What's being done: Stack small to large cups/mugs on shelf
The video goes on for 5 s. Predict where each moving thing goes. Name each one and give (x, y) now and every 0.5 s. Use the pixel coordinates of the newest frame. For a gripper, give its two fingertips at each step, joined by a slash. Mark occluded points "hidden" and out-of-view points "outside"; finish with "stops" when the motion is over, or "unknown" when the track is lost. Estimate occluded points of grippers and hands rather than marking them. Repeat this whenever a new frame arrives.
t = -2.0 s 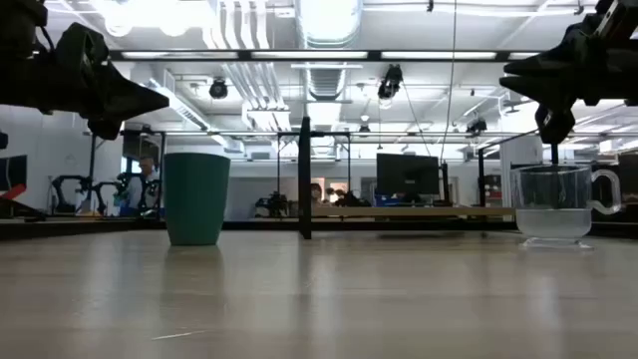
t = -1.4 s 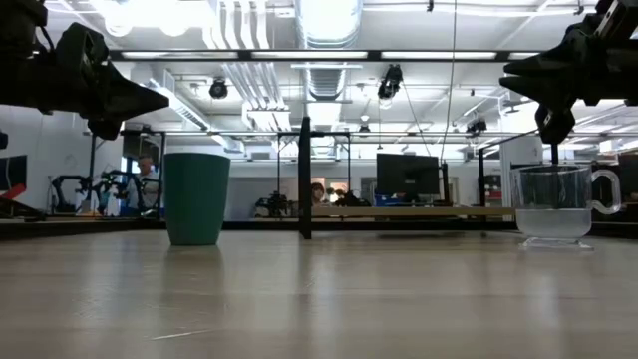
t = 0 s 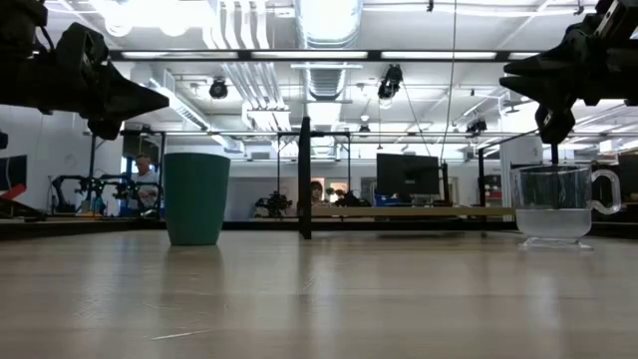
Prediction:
robot's left gripper: (167, 106)/(167, 106) (167, 106)/(167, 106) (167, 106)/(167, 106) (167, 106)/(167, 106) (167, 106)/(167, 106) (167, 106)/(167, 106) (167, 106)/(167, 106) (168, 94)/(168, 94) outside outside outside
robot's right gripper: (504, 72)/(501, 80) (504, 72)/(501, 80) (504, 72)/(501, 80) (504, 72)/(501, 80) (504, 72)/(501, 80) (504, 72)/(501, 80) (518, 10)/(515, 20) outside outside outside outside

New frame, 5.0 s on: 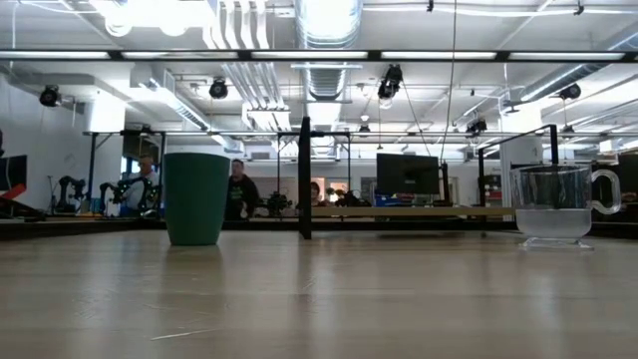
robot's right gripper: outside outside outside outside (478, 20)/(482, 28) (513, 73)/(517, 77) (545, 110)/(548, 111) (562, 135)/(565, 136) (561, 140)/(562, 142) (556, 155)/(558, 154) (568, 178)/(570, 175)

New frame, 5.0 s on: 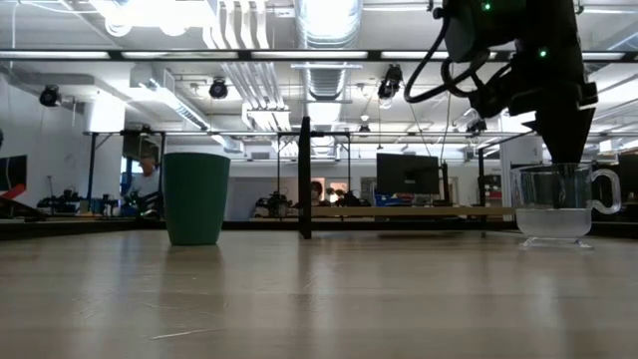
clear glass mug: (557, 205) (558, 205) (558, 205) (536, 193) (466, 150) (416, 113) (389, 92) (370, 100) (354, 120) (351, 142) (349, 156)
robot's right gripper: (568, 178)/(570, 175) (563, 186)/(566, 184) (567, 189)/(568, 187) (539, 175)/(539, 175) (469, 128)/(469, 128) (424, 92)/(424, 92) (405, 87)/(405, 87) (381, 91)/(381, 91) (365, 111)/(365, 111) (360, 139)/(360, 139) (358, 151)/(358, 151)

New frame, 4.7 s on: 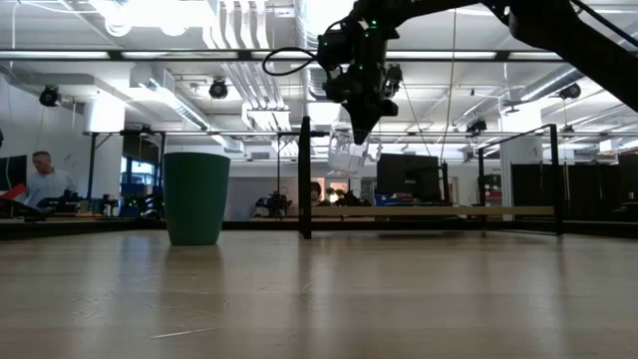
clear glass mug: (350, 151) (349, 160) (348, 170) (348, 178) stops
robot's right gripper: (359, 144)/(359, 144) (357, 153)/(357, 153) (356, 164)/(356, 164) (354, 168)/(354, 168) (356, 171)/(357, 171) (354, 169)/(357, 170) (357, 149)/(360, 150) (361, 106)/(364, 108) (375, 28)/(377, 32) outside outside

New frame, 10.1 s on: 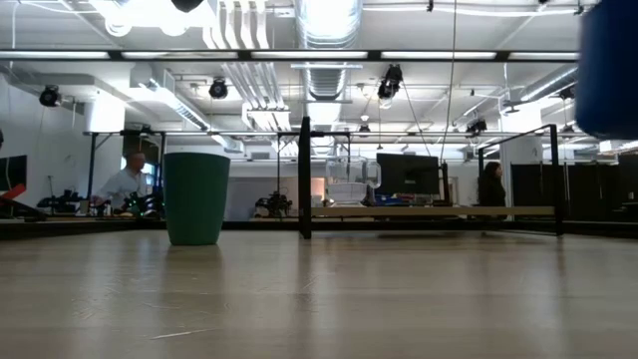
blue mug: (626, 70) (539, 70) (470, 79) (437, 106) (423, 133) (420, 148) (418, 163) (417, 172) (419, 174) (422, 176) (424, 177)
robot's right gripper: outside (519, 44)/(519, 44) (482, 75)/(482, 75) (449, 94)/(449, 94) (438, 136)/(438, 136) (438, 157)/(438, 157) (437, 163)/(437, 163) (429, 163)/(429, 163) (431, 164)/(431, 164) (436, 169)/(436, 169) (436, 169)/(437, 169)

